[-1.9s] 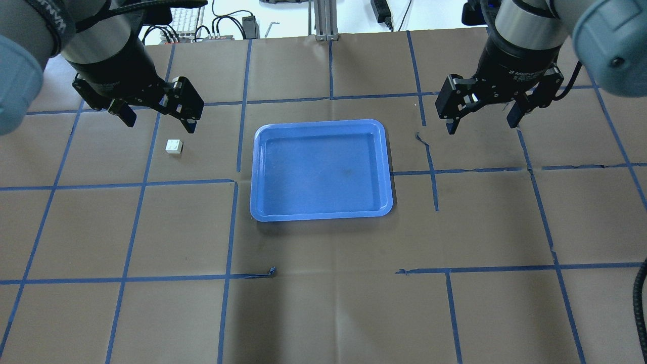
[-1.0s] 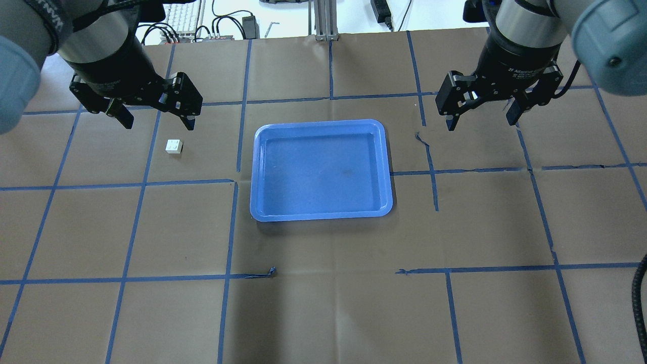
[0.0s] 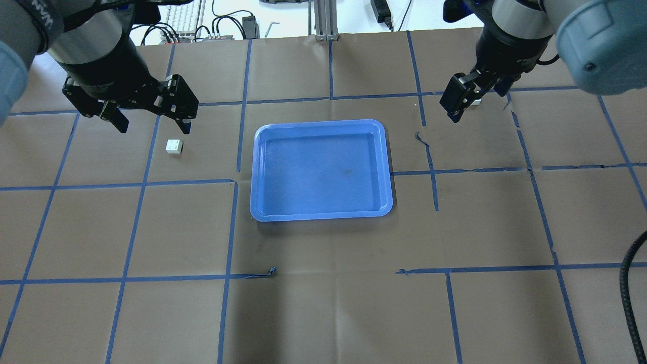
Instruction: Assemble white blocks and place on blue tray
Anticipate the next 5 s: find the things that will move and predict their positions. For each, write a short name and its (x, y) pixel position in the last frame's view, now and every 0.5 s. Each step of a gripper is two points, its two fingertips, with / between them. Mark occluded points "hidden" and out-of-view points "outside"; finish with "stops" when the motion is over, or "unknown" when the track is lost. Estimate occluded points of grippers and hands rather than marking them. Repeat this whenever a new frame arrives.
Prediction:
robot's left gripper: (129, 128)/(186, 128) (132, 130)/(188, 131) (131, 130)/(188, 131) (131, 131)/(188, 132) (131, 132)/(187, 133) (137, 123)/(189, 124) (139, 124)/(183, 124) (161, 123)/(199, 124) (165, 128)/(197, 133) (151, 136)/(181, 142) (154, 142)/(181, 147)
robot's right gripper: (458, 121)/(492, 91) (497, 111)/(503, 73) (528, 67)/(520, 31) (528, 60)/(518, 29) (521, 74)/(510, 44) (505, 84)/(495, 55) (490, 100)/(484, 73) (485, 111)/(477, 85) (484, 112)/(476, 87) (480, 109)/(475, 93) (479, 104)/(476, 94)

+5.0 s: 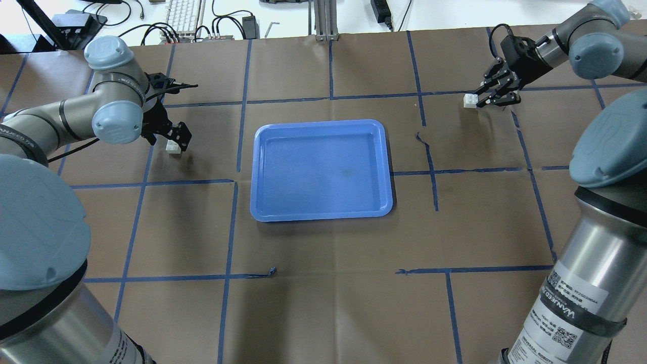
white block: (174, 147) (174, 147) (174, 135) (203, 127) (253, 133) (293, 151) (317, 169) (317, 174) stops
white block: (470, 101) (472, 98) (474, 86) (473, 90) (468, 106) (465, 114) (464, 115) (463, 116) (453, 119) (427, 126) (398, 130)
robot's left gripper: (154, 142)/(181, 147) (161, 144)/(176, 147) (161, 137)/(173, 139) (191, 123)/(203, 128) (250, 127)/(257, 138) (297, 145)/(298, 157) (313, 162)/(313, 174) (313, 165)/(313, 182) (310, 145)/(310, 177) (282, 119)/(287, 156) (222, 114)/(242, 151)
robot's right gripper: (479, 105)/(476, 95) (482, 98)/(479, 88) (485, 87)/(482, 77) (485, 90)/(479, 79) (478, 114)/(471, 102) (476, 119)/(469, 107) (475, 119)/(469, 107) (475, 120)/(468, 108) (467, 124)/(460, 112) (437, 129)/(432, 117) (396, 137)/(391, 125)

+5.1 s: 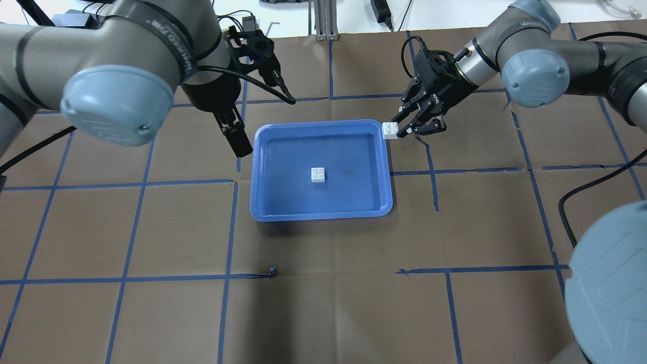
white block: (390, 130) (354, 157) (342, 167) (336, 171) (333, 171) (333, 172) (329, 174) stops
robot's left gripper: (208, 115)/(231, 151) (162, 127)/(205, 149) (148, 127)/(203, 129) (146, 127)/(202, 125) stops
robot's right gripper: (386, 142)/(382, 130) (359, 166)/(356, 153) (344, 176)/(343, 164) (342, 176)/(341, 164) (339, 177)/(338, 165) (339, 177)/(338, 165) (337, 180)/(335, 168) stops

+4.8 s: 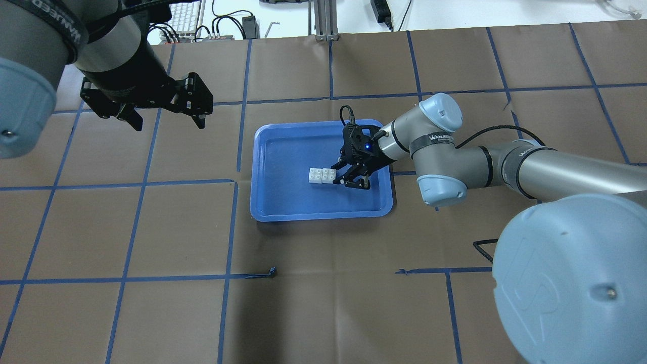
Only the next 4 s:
robot's right gripper: (336, 182)/(334, 170) (336, 183)/(335, 170) (337, 184)/(334, 166) (340, 174)/(339, 142) (352, 155)/(362, 124) (379, 142)/(406, 119) (407, 126)/(449, 114) (440, 121)/(491, 112) (452, 131)/(507, 125)

